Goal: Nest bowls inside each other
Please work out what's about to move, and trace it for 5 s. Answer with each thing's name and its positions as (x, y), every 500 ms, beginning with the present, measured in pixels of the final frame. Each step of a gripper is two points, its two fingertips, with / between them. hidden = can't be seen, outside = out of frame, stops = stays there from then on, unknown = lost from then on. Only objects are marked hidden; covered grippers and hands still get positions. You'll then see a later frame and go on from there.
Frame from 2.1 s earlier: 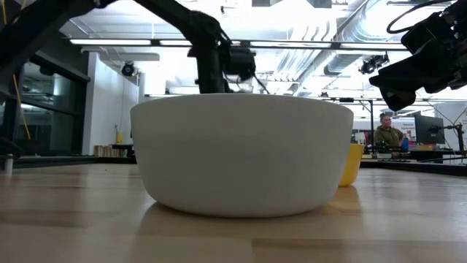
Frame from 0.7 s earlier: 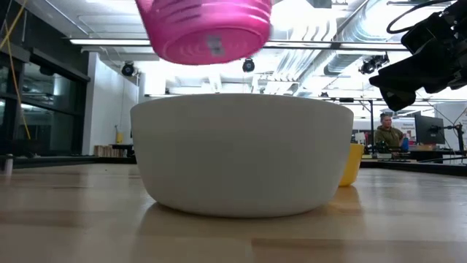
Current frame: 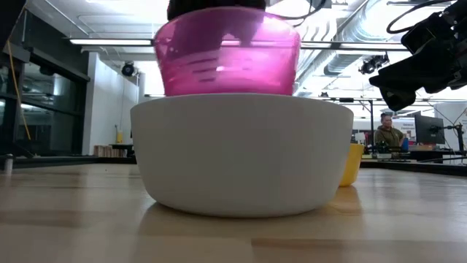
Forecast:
translucent pink bowl: (227, 67) (228, 85) hidden hidden hidden hidden hidden hidden hidden hidden hidden
robot's left gripper: (205, 89)/(205, 89) (206, 100)/(206, 100) (210, 121)/(210, 121) (211, 122)/(213, 120) (215, 120)/(217, 117) (216, 120)/(218, 117) (244, 121)/(245, 118) (249, 113)/(250, 110) (232, 71)/(233, 68) (235, 66)/(235, 63) (201, 84)/(201, 81)

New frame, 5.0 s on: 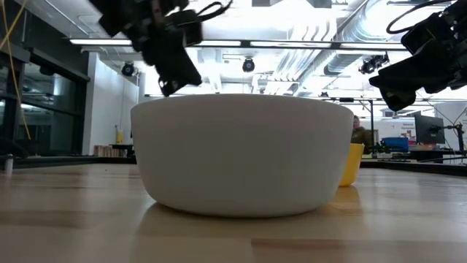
robot's left gripper: (202, 84)/(202, 81) (162, 76)/(160, 72) (137, 72)/(135, 69) (128, 74)/(125, 71) (121, 65)/(118, 61) (110, 66)/(107, 62) (112, 75)/(109, 71) (121, 94)/(120, 91) (113, 100)/(113, 98) (121, 91)/(120, 89) (124, 92)/(123, 89)

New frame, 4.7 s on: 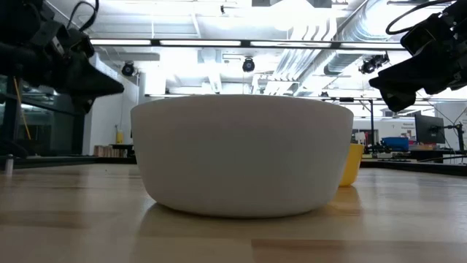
robot's right gripper: (377, 79)/(370, 85) (377, 79)/(370, 85) (377, 79)/(370, 85) (377, 79)/(370, 85) (377, 79)/(370, 85) (377, 79)/(370, 85) (376, 79)/(369, 85) (375, 78)/(368, 83) (365, 47)/(359, 54) (339, 47)/(337, 53) (313, 97)/(313, 98)

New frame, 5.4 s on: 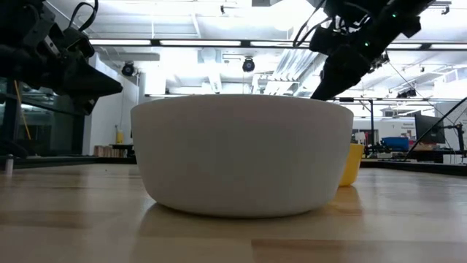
robot's right gripper: (306, 107)/(306, 107) (316, 115)/(314, 115) (302, 129)/(303, 129) (316, 138)/(320, 138) (323, 143)/(326, 143) (325, 150)/(328, 150) (323, 152)/(326, 151) (323, 152)/(326, 151) (321, 152)/(324, 151) (323, 151)/(323, 151) (308, 150)/(308, 150)

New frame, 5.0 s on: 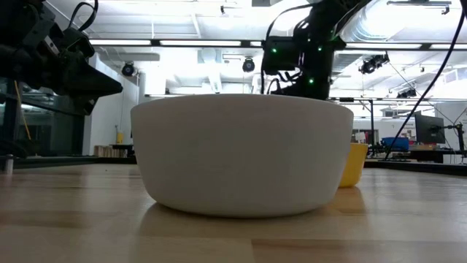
translucent purple bowl: hidden hidden hidden hidden (286, 85) (274, 69) (260, 75) (249, 99) (242, 98) (234, 135) (233, 136)
robot's right gripper: (308, 150)/(308, 150) (281, 121)/(281, 121) (283, 106)/(283, 106) (289, 96)/(289, 96) (283, 95)/(283, 95) (264, 84)/(264, 84) (259, 89)/(259, 89) (250, 101)/(250, 101) (245, 110)/(245, 111) (233, 115)/(233, 117) (223, 114)/(224, 118)

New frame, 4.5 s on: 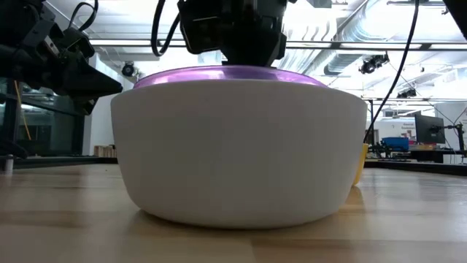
robot's right gripper: (233, 115)/(233, 117) (223, 114)/(224, 118) (254, 119)/(257, 120) (305, 119)/(305, 120) (326, 132)/(330, 133) (324, 132)/(328, 133) (333, 152)/(337, 151) (330, 155)/(332, 155) (330, 155)/(330, 155) (330, 155)/(330, 155) (318, 150)/(318, 150)

